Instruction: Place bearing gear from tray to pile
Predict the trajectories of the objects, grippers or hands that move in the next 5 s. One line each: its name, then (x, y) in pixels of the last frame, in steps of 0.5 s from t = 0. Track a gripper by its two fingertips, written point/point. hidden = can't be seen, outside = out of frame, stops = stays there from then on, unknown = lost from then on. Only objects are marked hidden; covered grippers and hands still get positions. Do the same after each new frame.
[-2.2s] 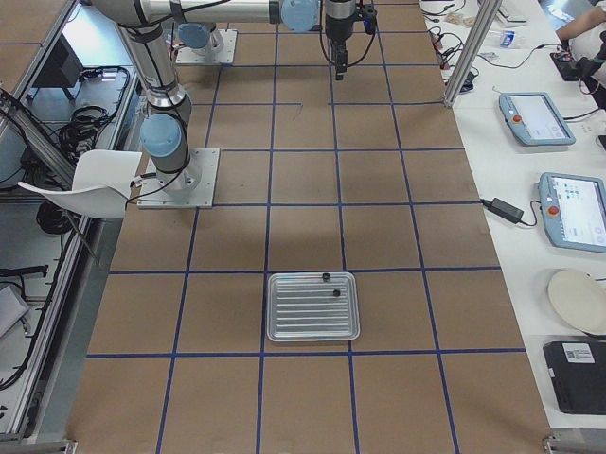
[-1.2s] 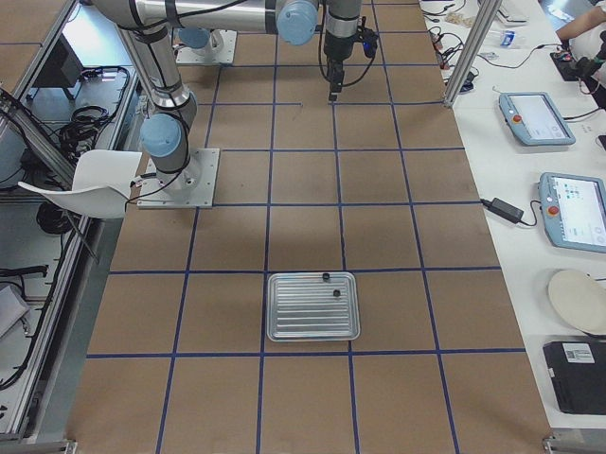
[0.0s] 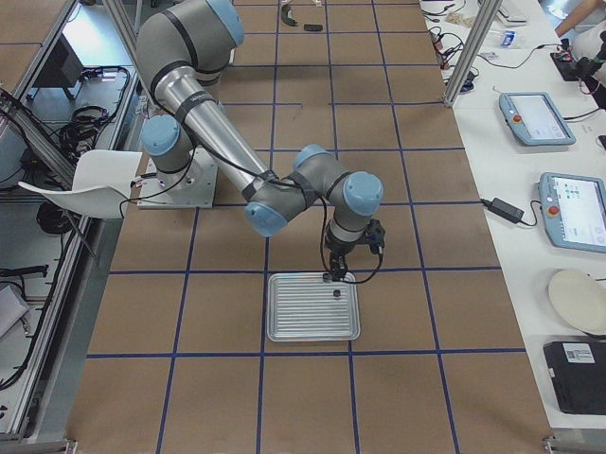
small black bearing gear: (336, 293) hidden hidden hidden hidden hidden (352, 273) (354, 197) (356, 122) (332, 93) (327, 90)
robot's right gripper: (328, 248)/(331, 277) (333, 278)/(338, 306) (336, 281)/(341, 305) (335, 285)/(339, 304) (336, 289)/(339, 302) (337, 293)/(339, 300) (347, 264)/(349, 271) (367, 186)/(369, 191) (355, 121)/(356, 125) (332, 88)/(332, 92) (319, 78)/(318, 82)

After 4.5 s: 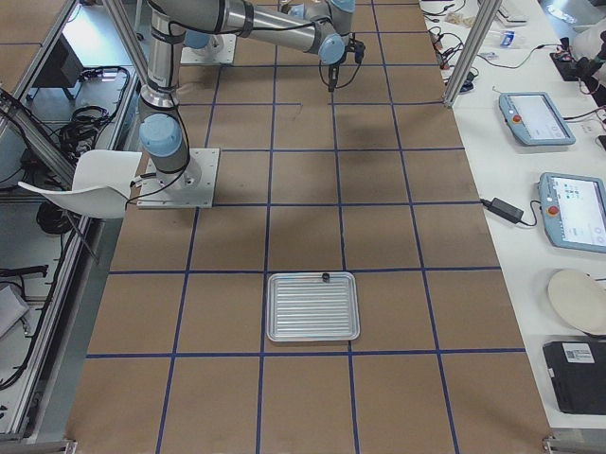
small black bearing gear: (330, 91) (326, 90) (322, 89) (320, 89) (320, 89) (320, 89) (320, 89) (320, 89) (324, 79) (329, 68) (333, 58)
robot's left gripper: outside outside outside/(324, 2) (325, 8)/(327, 21) (324, 46)/(324, 60) (321, 66)/(320, 79) (321, 74)/(320, 87) (320, 79)/(319, 88) (320, 81)/(320, 90) (322, 83)/(322, 86) (335, 49)/(335, 52)
robot's right gripper: (330, 86)/(330, 90) (319, 78)/(318, 82) (329, 77)/(328, 88) (349, 106)/(353, 126) (346, 166)/(359, 188) (333, 209)/(349, 232) (325, 230)/(346, 250) (327, 266)/(354, 278) (323, 270)/(351, 276) (315, 274)/(343, 278) (315, 278)/(334, 281)

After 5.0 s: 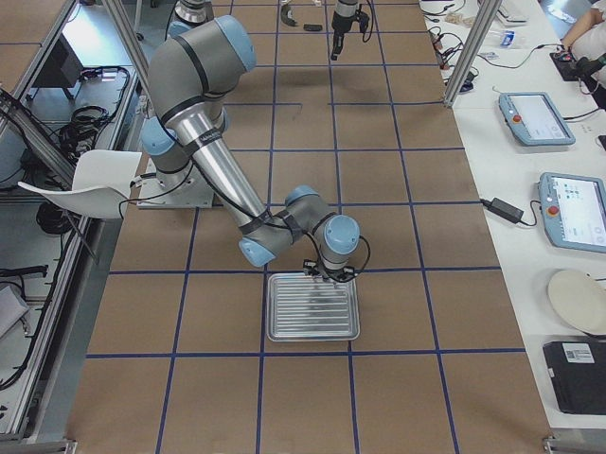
small black bearing gear: (333, 58) hidden hidden hidden hidden (310, 17) hidden hidden hidden hidden hidden
small black bearing gear: (326, 276) hidden hidden hidden hidden (348, 115) (332, 100) (316, 85) stops
robot's left gripper: (333, 54)/(333, 58) (340, 9)/(340, 12) outside (319, 1)/(318, 4) (312, 10)/(312, 13) (310, 13)/(309, 16) (315, 5)/(313, 14) outside/(326, 6) outside/(333, 10) (338, 15)/(339, 27) (332, 40)/(334, 52)
robot's right gripper: (315, 278)/(334, 281) (314, 276)/(326, 279) (315, 278)/(323, 280) (324, 254)/(332, 257) (349, 183)/(355, 187) (344, 113)/(348, 118) (318, 84)/(320, 88) (309, 81)/(311, 86) (319, 77)/(324, 92) (333, 83)/(342, 100) (336, 58)/(345, 76)

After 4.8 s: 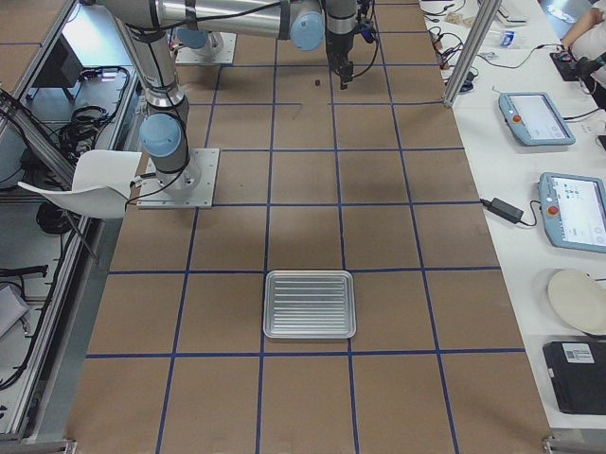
robot's left gripper: (336, 31)/(337, 43) (328, 54)/(329, 67) (321, 68)/(322, 82) (318, 74)/(318, 87) (317, 77)/(316, 86) (316, 77)/(316, 85) (316, 80)/(317, 82) (329, 53)/(330, 55) (335, 7)/(335, 9) outside outside/(315, 0)
robot's right gripper: (333, 70)/(343, 87) (336, 51)/(342, 69) (330, 56)/(335, 74) (333, 56)/(338, 75) (333, 53)/(338, 72) (331, 55)/(336, 73) (330, 57)/(335, 76) (328, 54)/(333, 72) (327, 57)/(334, 75) stops

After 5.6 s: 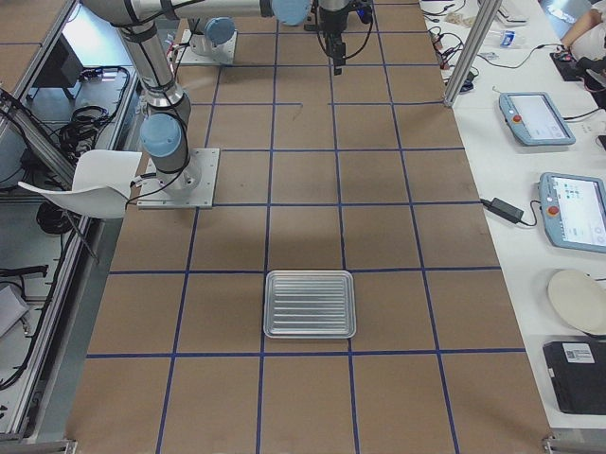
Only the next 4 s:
robot's left gripper: (312, 8)/(312, 9) (311, 9)/(311, 10) (310, 9)/(310, 11) (309, 10)/(309, 11) (310, 6)/(309, 13) outside/(314, 7) outside outside outside

